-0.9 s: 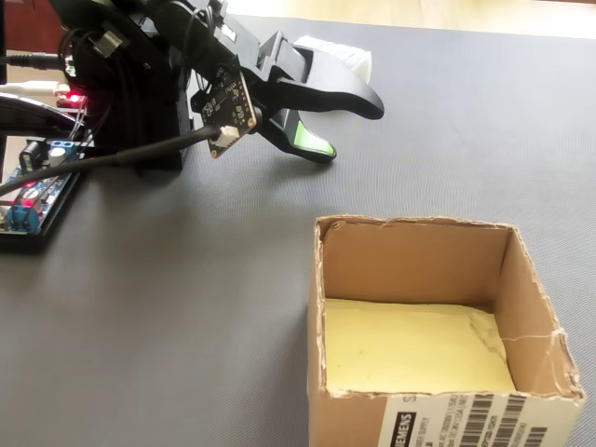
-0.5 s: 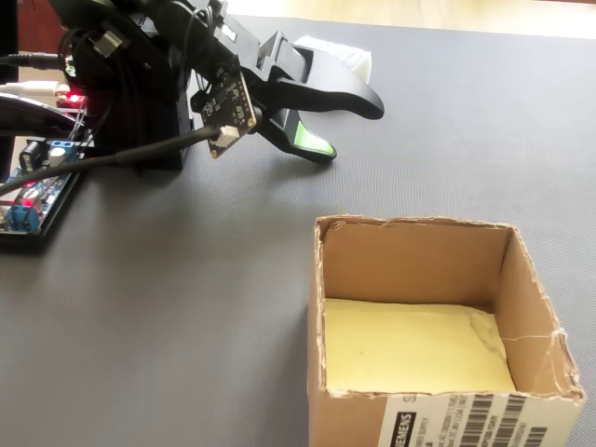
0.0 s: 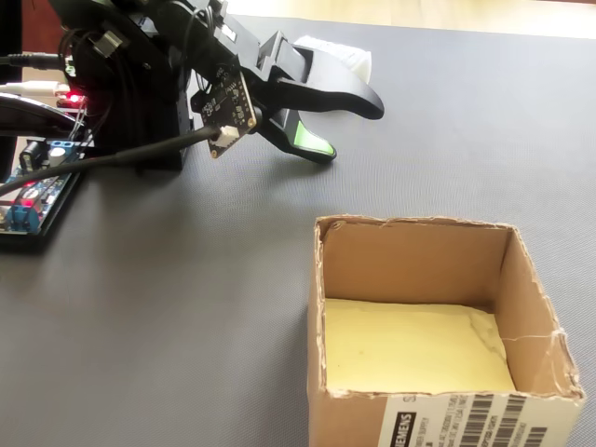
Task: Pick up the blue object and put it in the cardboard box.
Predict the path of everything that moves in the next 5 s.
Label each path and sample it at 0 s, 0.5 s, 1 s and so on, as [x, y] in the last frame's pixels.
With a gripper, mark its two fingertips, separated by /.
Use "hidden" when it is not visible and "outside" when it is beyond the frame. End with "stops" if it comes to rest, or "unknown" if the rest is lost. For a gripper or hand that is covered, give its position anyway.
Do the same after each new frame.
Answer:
blue and white roll: [332, 64] [332, 64] [332, 64] [332, 64] [332, 64] [332, 64] [332, 64] [332, 64] [332, 64] [335, 66] [346, 69]
black robot gripper: [333, 155]/[381, 113] [333, 155]/[381, 113] [333, 155]/[381, 113] [333, 155]/[381, 112] [324, 144]/[371, 98] [308, 126]/[355, 77] [298, 111]/[345, 61] [298, 99]/[343, 53] [298, 87]/[342, 46] [300, 88]/[343, 50] [316, 84]/[346, 54]

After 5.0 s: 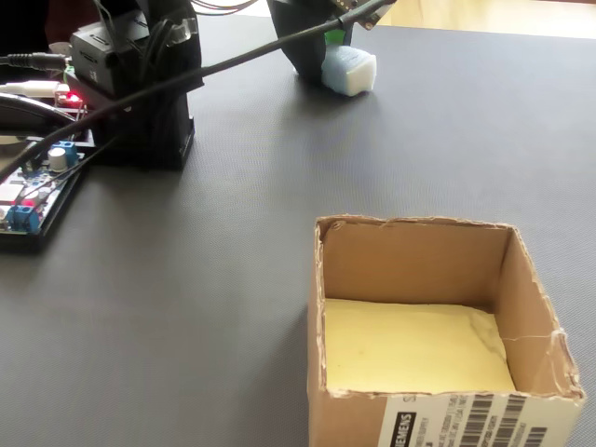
blue and white roll: [346, 69] [382, 72] [408, 56] [420, 115] [433, 174] [403, 273] [377, 359] stops
black robot gripper: [316, 84]/[346, 54] [357, 89]/[391, 54] [388, 74]/[433, 29] [406, 130]/[454, 91] [424, 186]/[475, 154] [430, 201]/[478, 154] [447, 197]/[492, 133] [455, 110]/[503, 40] [376, 129]/[424, 75] [350, 142]/[399, 93] [343, 148]/[391, 101]

